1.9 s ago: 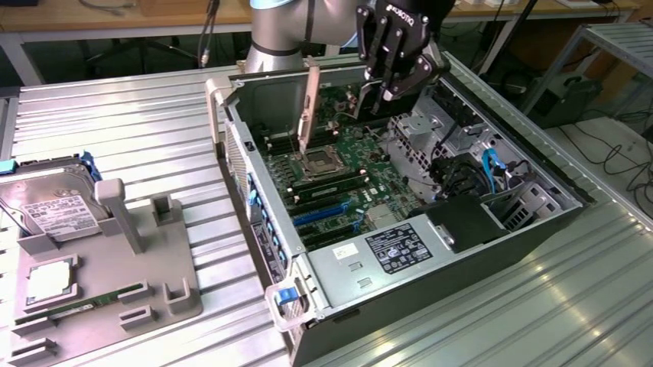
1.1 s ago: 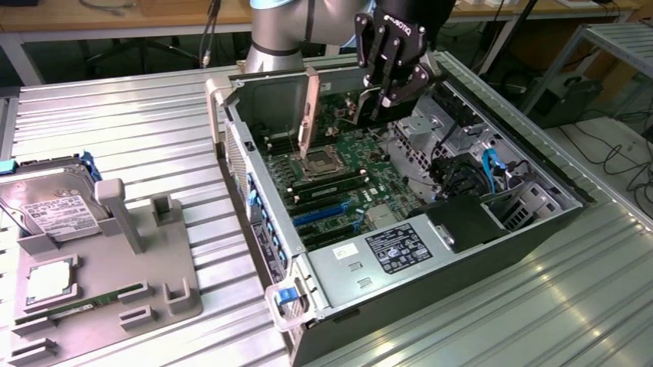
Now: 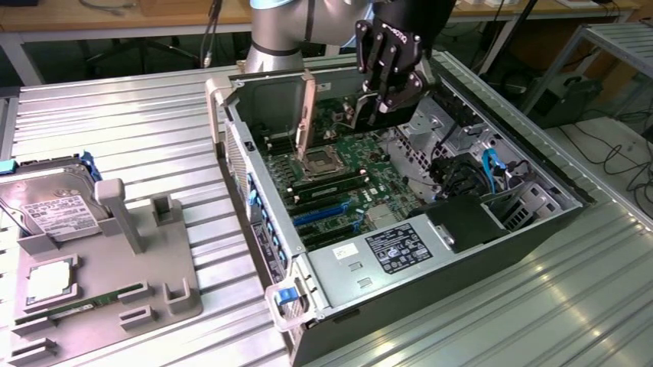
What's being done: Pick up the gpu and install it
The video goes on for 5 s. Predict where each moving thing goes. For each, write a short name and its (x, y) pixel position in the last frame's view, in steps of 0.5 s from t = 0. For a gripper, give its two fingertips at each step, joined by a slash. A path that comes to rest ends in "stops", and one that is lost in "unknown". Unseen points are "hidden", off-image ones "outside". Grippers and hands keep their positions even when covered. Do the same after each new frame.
graphics card with metal bracket: (354, 117) (353, 119) (353, 122) (352, 125) (352, 127) (351, 129) (350, 131) (349, 134) (348, 135) stops
gripper: (369, 112)/(376, 121) (369, 115)/(376, 123) (368, 117)/(375, 126) (367, 120)/(374, 129) (366, 122)/(373, 131) (366, 124)/(373, 133) (365, 126)/(372, 135) (365, 128)/(371, 136) (364, 130)/(371, 138) stops

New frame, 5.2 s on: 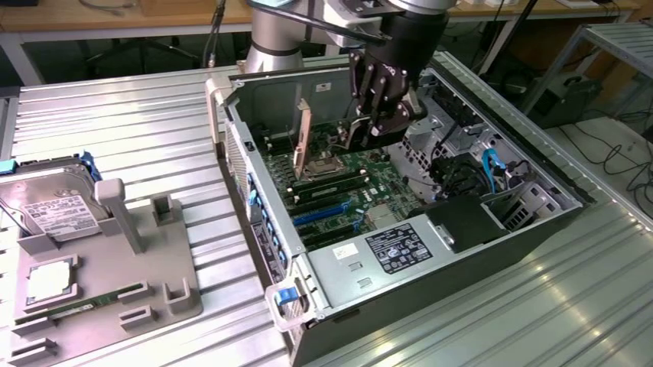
graphics card with metal bracket: (347, 141) (346, 142) (346, 144) (345, 146) (345, 148) (345, 150) (344, 152) (343, 153) (343, 155) stops
gripper: (363, 134)/(369, 143) (362, 135)/(369, 144) (362, 137)/(368, 146) (361, 139)/(367, 148) (361, 141)/(367, 150) (360, 142)/(366, 151) (360, 144)/(366, 153) (359, 145)/(366, 154) stops

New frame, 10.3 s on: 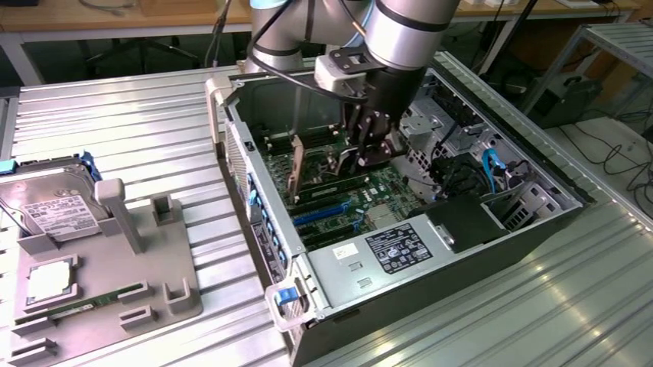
graphics card with metal bracket: (337, 170) (336, 171) (336, 172) (335, 174) (333, 177) (331, 179) (330, 181) (330, 183) stops
gripper: (351, 161)/(357, 170) (351, 163)/(357, 172) (351, 163)/(357, 172) (350, 164)/(356, 173) (348, 167)/(354, 176) (347, 170)/(352, 179) (346, 172)/(351, 180) stops

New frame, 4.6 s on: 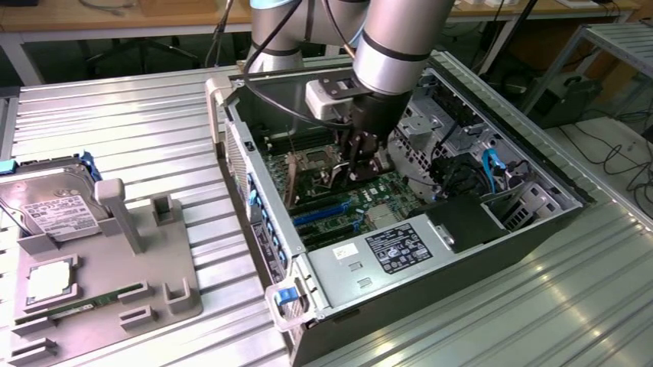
graphics card with metal bracket: (328, 185) (326, 187) (324, 189) (322, 192) (321, 193) (321, 194) (321, 194) (321, 195) (320, 196) stops
gripper: (345, 174)/(350, 183) (343, 176)/(348, 185) (341, 179)/(346, 188) (339, 181)/(345, 190) (339, 182)/(344, 191) (339, 183)/(344, 191) (339, 183)/(344, 192) (339, 184)/(344, 192) (338, 185)/(343, 193) stops

